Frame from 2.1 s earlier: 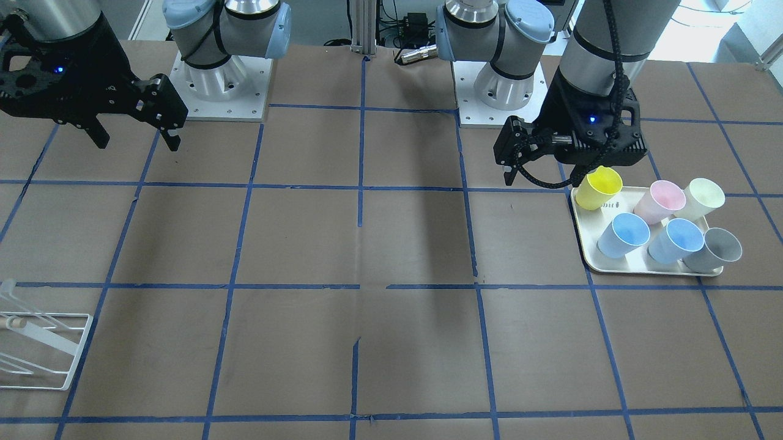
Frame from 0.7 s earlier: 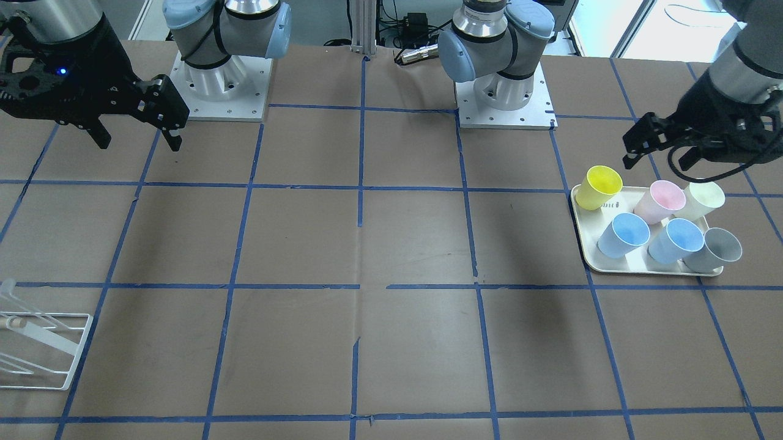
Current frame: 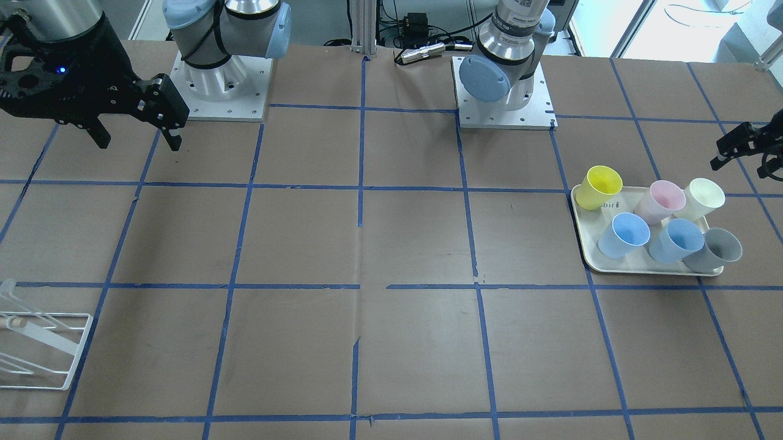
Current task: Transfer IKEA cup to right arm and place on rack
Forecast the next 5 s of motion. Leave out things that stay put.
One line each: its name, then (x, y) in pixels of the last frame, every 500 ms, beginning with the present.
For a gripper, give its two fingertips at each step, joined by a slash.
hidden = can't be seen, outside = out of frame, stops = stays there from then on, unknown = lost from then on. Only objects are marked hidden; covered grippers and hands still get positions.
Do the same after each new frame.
grey plastic cup: (713, 251) (713, 251) (713, 251) (713, 251) (713, 251) (713, 251) (713, 251) (718, 246) (741, 231) (764, 215) (693, 189)
robot's left gripper: (757, 175)/(714, 168) (780, 210)/(735, 202) (778, 239)/(734, 229) (769, 254)/(728, 242) (758, 259)/(718, 247) (746, 261)/(709, 251) (740, 261)/(713, 253) (726, 258)/(724, 258) (737, 251)/(735, 251) outside (702, 207)/(701, 206)
robot's right gripper: (175, 147)/(110, 144) (175, 146)/(111, 144) (176, 146)/(111, 144) (176, 147)/(111, 144) (176, 147)/(111, 144) (176, 146)/(111, 144) (176, 146)/(111, 143) (176, 146)/(111, 144) (172, 144)/(106, 142) (175, 147)/(110, 144) (206, 149)/(145, 158)

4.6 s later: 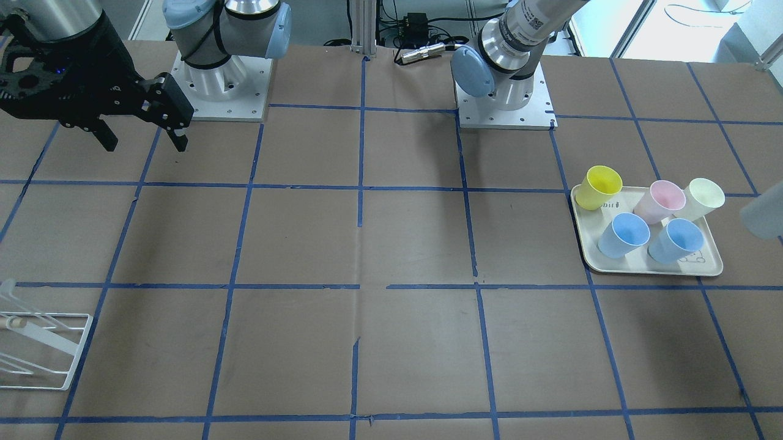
grey plastic cup: (770, 211) (667, 182) (568, 155) (472, 129) (417, 107) (365, 84) (346, 78) stops
robot's left gripper: outside (668, 201)/(667, 200) (546, 173)/(545, 171) (463, 151)/(462, 149) (390, 128)/(390, 127) (344, 106)/(344, 104) (333, 102)/(332, 100) stops
robot's right gripper: (181, 147)/(117, 147) (214, 151)/(155, 166) (189, 145)/(150, 173) (195, 116)/(183, 163) (211, 92)/(219, 152) (241, 88)/(260, 142) (262, 64)/(284, 117) (292, 38)/(308, 98) (300, 40)/(314, 102) (300, 56)/(314, 115) (312, 53)/(323, 108)

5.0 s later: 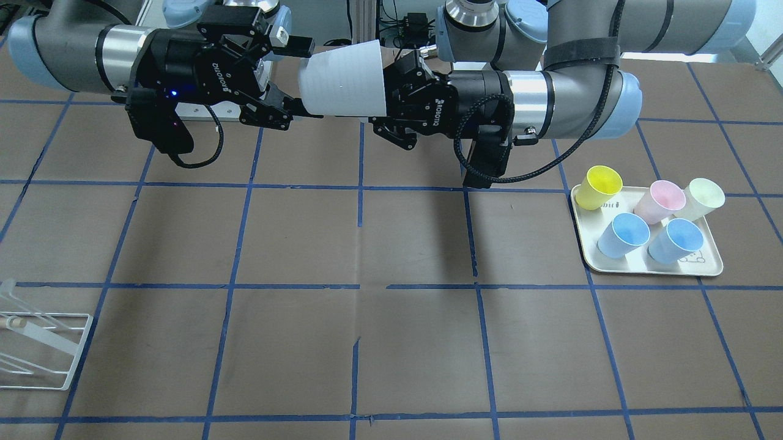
grey plastic cup: (344, 79) (344, 79) (344, 79) (344, 79) (345, 77) (345, 76) (313, 93) (270, 114) (199, 145) (129, 175) (61, 206)
robot's left gripper: (332, 105)/(332, 103) (332, 105)/(332, 103) (332, 105)/(332, 103) (332, 105)/(332, 103) (332, 106)/(332, 102) (339, 123)/(335, 80) (345, 122)/(342, 78) (380, 134)/(381, 88) (416, 142)/(409, 97) (477, 164)/(448, 132) (515, 183)/(471, 164)
robot's right gripper: (312, 53)/(324, 108) (313, 48)/(324, 104) (314, 48)/(324, 104) (319, 57)/(327, 101) (319, 55)/(327, 99) (319, 56)/(327, 100) (305, 63)/(313, 107) (245, 99)/(255, 138) (226, 147)/(213, 173) (151, 179)/(116, 188) (71, 192)/(26, 190)

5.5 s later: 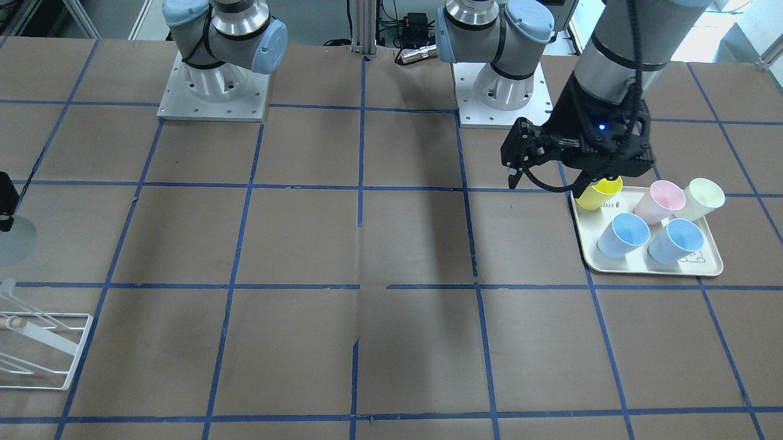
grey plastic cup: (9, 238) (8, 257) (7, 276) (11, 286) (15, 290) (21, 290) (27, 290) stops
robot's left gripper: (566, 193)/(511, 184) (576, 184)/(516, 181) stops
robot's right gripper: (9, 222)/outside (2, 245)/outside (7, 263)/outside (11, 272)/outside (16, 277)/outside (16, 276)/outside (12, 240)/outside (36, 175)/outside (65, 164)/outside (163, 161)/(96, 164) (222, 151)/(157, 156)

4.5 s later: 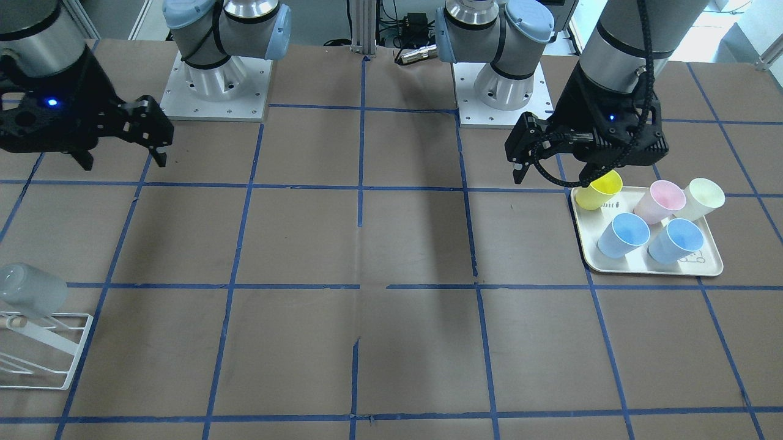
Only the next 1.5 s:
robot's right gripper: (161, 162)/(94, 164) (221, 151)/(156, 156) stops

